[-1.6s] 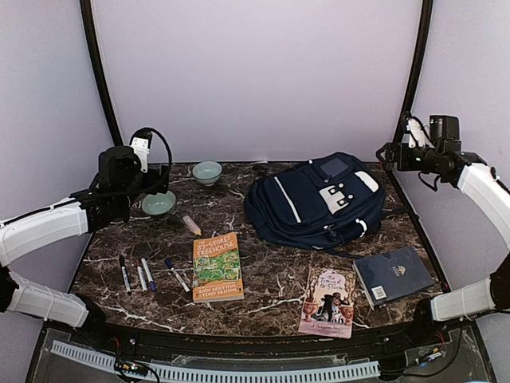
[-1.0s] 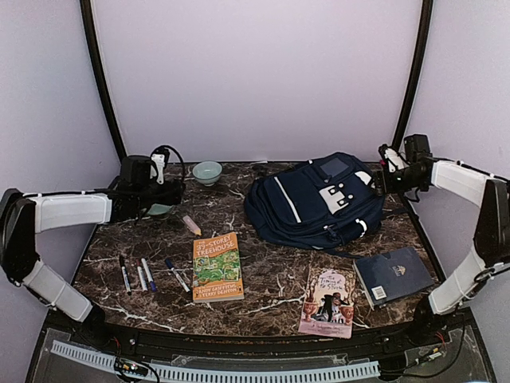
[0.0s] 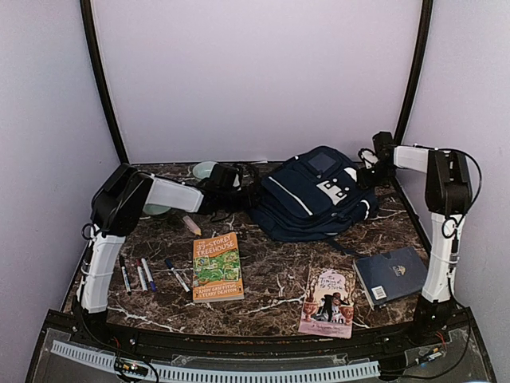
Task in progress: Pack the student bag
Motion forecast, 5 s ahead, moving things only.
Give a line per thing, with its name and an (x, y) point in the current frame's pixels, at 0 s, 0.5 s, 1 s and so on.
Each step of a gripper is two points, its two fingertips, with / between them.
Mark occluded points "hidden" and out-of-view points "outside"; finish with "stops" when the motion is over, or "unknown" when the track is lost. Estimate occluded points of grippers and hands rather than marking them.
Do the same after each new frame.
navy backpack: (313, 196) (312, 203) (312, 210) (312, 211) (305, 207) (294, 204) stops
robot's left gripper: (250, 204)/(263, 200) (267, 243)/(279, 245) (246, 213)/(265, 222) (236, 210)/(257, 210) (250, 230)/(267, 230) (253, 235)/(271, 237) (238, 214)/(257, 218) (212, 241)/(234, 245) (185, 257)/(206, 257) (184, 261)/(204, 259) (192, 269)/(212, 265)
robot's right gripper: (356, 187)/(370, 184) (339, 177)/(352, 173) (357, 158)/(375, 155) (361, 213)/(384, 211) (341, 207)/(361, 206) (329, 186)/(348, 186) (348, 172)/(366, 166) (312, 207)/(321, 193) (237, 246)/(247, 235) (227, 275)/(239, 260) (233, 273)/(242, 265)

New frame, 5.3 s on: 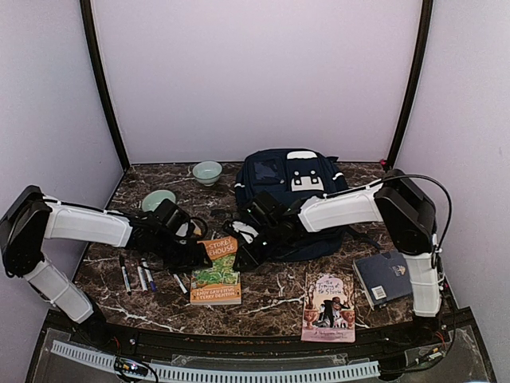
orange Treehouse book: (216, 271) (217, 270) (218, 269) (218, 266) (220, 259) (226, 225) (234, 193) (263, 175) (281, 168) (284, 167) (311, 159)
robot's left gripper: (194, 271)/(213, 266) (194, 267)/(211, 260) (196, 267)/(210, 259) (199, 262)/(214, 252) (206, 264)/(216, 256) (210, 240)/(215, 237) (224, 189)/(229, 187) (252, 169)/(254, 166) (270, 168)/(271, 165) stops
robot's right gripper: (236, 269)/(242, 264) (237, 269)/(241, 267) (237, 269)/(241, 267) (237, 269)/(241, 267) (236, 269)/(240, 267) (259, 248)/(268, 245) (306, 167)/(315, 157) (303, 174)/(313, 167) (295, 165)/(299, 164) (300, 168)/(299, 169) (301, 164)/(301, 165)

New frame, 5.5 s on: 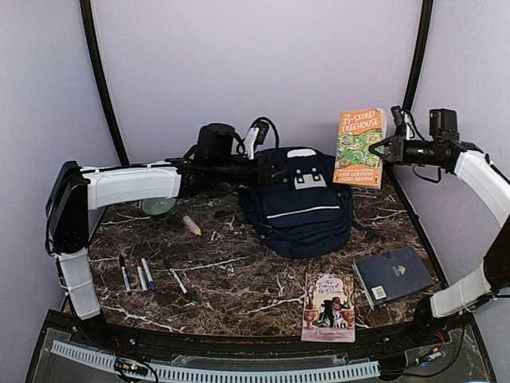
orange Treehouse book: (360, 148) (380, 178) (382, 188) (384, 173) (380, 171) (369, 190) (355, 209) (340, 224) (325, 230) (312, 226) (303, 214)
robot's left gripper: (280, 171)/(290, 172) (313, 222)/(321, 229) (317, 229)/(326, 237) (318, 229)/(320, 230) (316, 185)/(318, 186) (310, 186)/(313, 187) (304, 176)/(306, 177) (303, 164)/(305, 165) (303, 165)/(305, 166) (303, 168)/(305, 168) (302, 170)/(305, 170)
robot's right gripper: (370, 149)/(372, 149) (390, 185)/(394, 185) (389, 189)/(393, 189) (391, 182)/(395, 182) (392, 166)/(395, 166) (379, 189)/(381, 190) (370, 204)/(371, 206) (350, 218)/(352, 221) (338, 222)/(339, 225) (321, 221)/(323, 224) (312, 210)/(313, 213)

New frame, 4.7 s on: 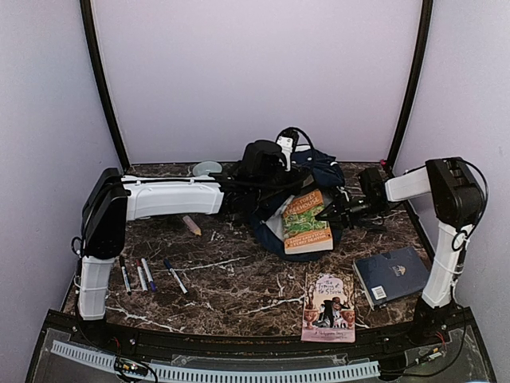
orange Treehouse book: (307, 222) (302, 212) (301, 211) (301, 211) (298, 209) (293, 214) (292, 215) (292, 213) (295, 205) (296, 200) (297, 197)
robot's left gripper: (303, 170)/(305, 170) (302, 169)/(305, 169) (301, 168)/(303, 168) (300, 165)/(303, 166) (299, 170)/(301, 171) (292, 172)/(294, 173) (290, 177)/(293, 178) stops
robot's right gripper: (317, 219)/(318, 222) (309, 206)/(310, 210) (312, 211)/(314, 215) (309, 205)/(309, 208) (305, 208)/(310, 217) (324, 209)/(335, 212) (320, 231)/(328, 223) (300, 248)/(312, 230) (303, 238)/(317, 222) (306, 224)/(318, 210) (311, 232)/(313, 229)

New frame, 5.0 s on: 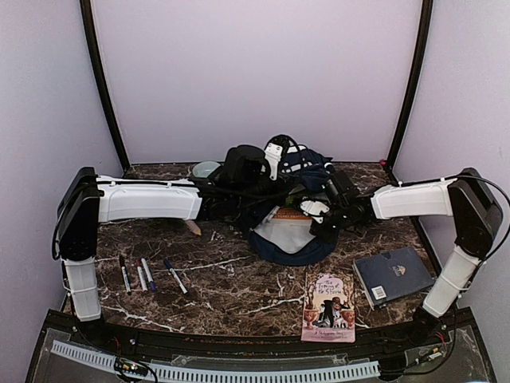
navy backpack: (288, 205) (288, 205) (288, 204) (287, 205) (284, 206) (281, 203) (281, 198) stops
orange Treehouse book: (297, 197) (297, 192) (297, 185) (297, 185) hidden hidden hidden hidden hidden hidden hidden
pink Taming of the Shrew book: (328, 306) (328, 306) (328, 306) (328, 306) (328, 306) (328, 306) (325, 305) (306, 298) (284, 285) (278, 282) (278, 282)
robot's left gripper: (291, 179)/(294, 180) (292, 178)/(294, 179) (290, 175)/(292, 175) (286, 175)/(288, 175) (282, 215)/(284, 216) (274, 222)/(280, 225) (257, 228)/(271, 234) (240, 271)/(256, 271) (230, 271)/(246, 269) (235, 271)/(248, 270) (240, 278)/(254, 276)
robot's right gripper: (311, 232)/(313, 229) (309, 224)/(310, 223) (308, 207)/(308, 206) (312, 235)/(314, 229) (338, 273)/(339, 255) (352, 296)/(351, 275) (361, 299)/(357, 277) (346, 297)/(344, 276) (310, 272)/(313, 253) (307, 275)/(310, 260) (302, 281)/(304, 275)

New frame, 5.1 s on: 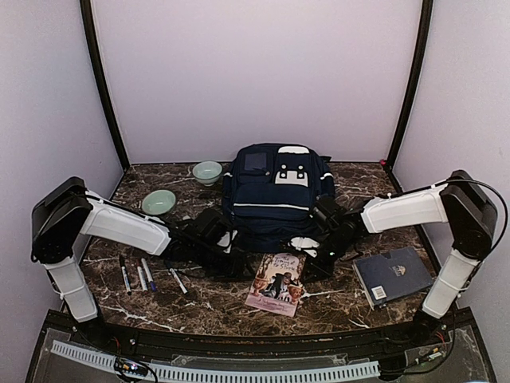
pink Taming of the Shrew book: (278, 282) (271, 281) (273, 282) (277, 283) (280, 283) (280, 281) (270, 280) (267, 279) (266, 267) (265, 253) (284, 208)
robot's left gripper: (240, 278)/(254, 276) (247, 276)/(260, 273) (250, 278)/(259, 272) (252, 286)/(263, 280) (251, 285)/(266, 279) (263, 286)/(273, 280) (268, 266)/(277, 259) (261, 267)/(270, 262) (260, 267)/(262, 266) (261, 243)/(263, 243) (279, 195)/(280, 195)
robot's right gripper: (302, 281)/(304, 275) (297, 278)/(298, 274) (297, 279)/(298, 275) (299, 279)/(301, 275) (299, 280)/(301, 276) (299, 280)/(301, 277) (293, 281)/(294, 277) (290, 281)/(292, 276) (295, 280)/(298, 272) (318, 234)/(325, 216) (314, 186)/(318, 168)

